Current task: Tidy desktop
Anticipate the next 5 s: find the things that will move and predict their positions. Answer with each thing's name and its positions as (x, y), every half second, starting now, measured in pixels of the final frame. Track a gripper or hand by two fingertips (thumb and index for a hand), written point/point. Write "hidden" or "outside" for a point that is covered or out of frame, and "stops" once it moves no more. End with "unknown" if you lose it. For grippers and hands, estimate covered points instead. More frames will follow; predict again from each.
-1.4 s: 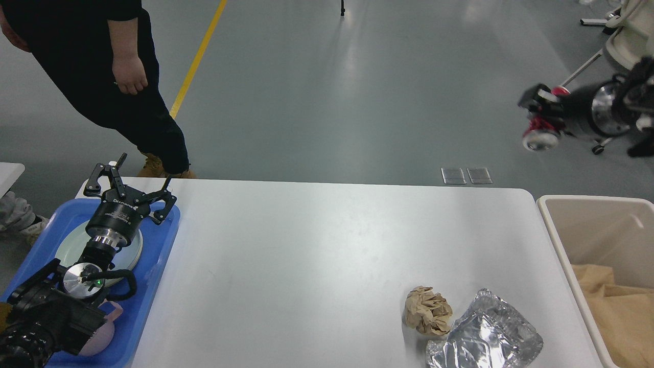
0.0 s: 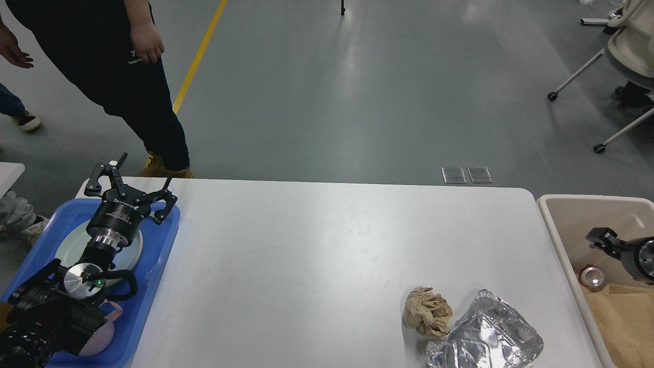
crumpled aluminum foil tray: (485, 336) (485, 336) (485, 336) (484, 336) (482, 331) (495, 279) (520, 191) (606, 215) (609, 278) (599, 300) (596, 305)
crumpled brown paper ball: (427, 311) (427, 311) (427, 311) (427, 311) (426, 310) (421, 293) (419, 282) stops
hand on the left: (32, 58)/(32, 66) outside outside outside outside outside (3, 84)/(11, 93) (16, 90)/(20, 104) (6, 90)/(9, 99) (14, 89)/(14, 98) outside
hand on the right: (137, 55)/(144, 63) (122, 76)/(130, 84) (107, 105)/(113, 112) (125, 111)/(132, 119) (114, 107)/(121, 115) (128, 92)/(136, 101) (146, 82)/(155, 90) (136, 85)/(145, 95) (145, 86)/(155, 94) (139, 91)/(147, 97) (133, 97)/(140, 100)
robot's right gripper: (595, 243)/(634, 272) (576, 257)/(616, 292) (539, 318)/(583, 347) (509, 341)/(539, 360) (522, 353)/(522, 353) (534, 291)/(534, 291) (560, 190)/(560, 190) outside outside (557, 180)/(600, 200) (449, 209)/(496, 214)

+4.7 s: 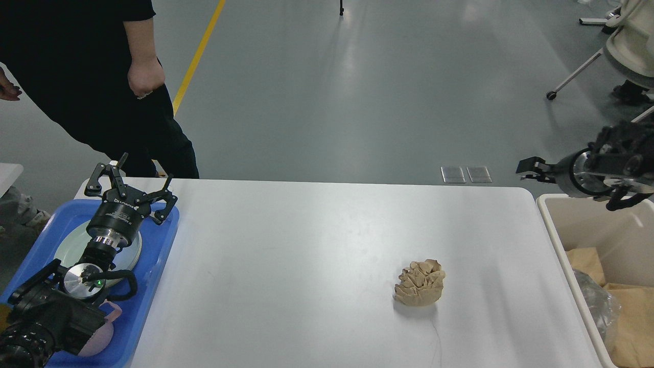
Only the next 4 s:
crumpled brown paper ball: (419, 282) (419, 282) (418, 284) (419, 286) (449, 257) (503, 185) (627, 219) (604, 274) (604, 274)
hand on the left: (19, 89)/(18, 99) outside outside (13, 74)/(7, 77) (14, 74)/(17, 81) stops
hand on the right: (135, 94)/(142, 98) (129, 99)/(136, 102) (116, 104)/(124, 110) (116, 109)/(123, 117) (117, 108)/(124, 117) (120, 109)/(127, 117) (115, 109)/(122, 117) (116, 109)/(124, 117) (121, 107)/(129, 115)
robot's right gripper: (514, 177)/(558, 190) (430, 253)/(475, 258) (422, 270)/(461, 280) (428, 293)/(428, 293) (454, 239)/(454, 239) (526, 170)/(526, 170) (645, 184)/outside (629, 170)/(647, 209) (590, 112)/(556, 144)

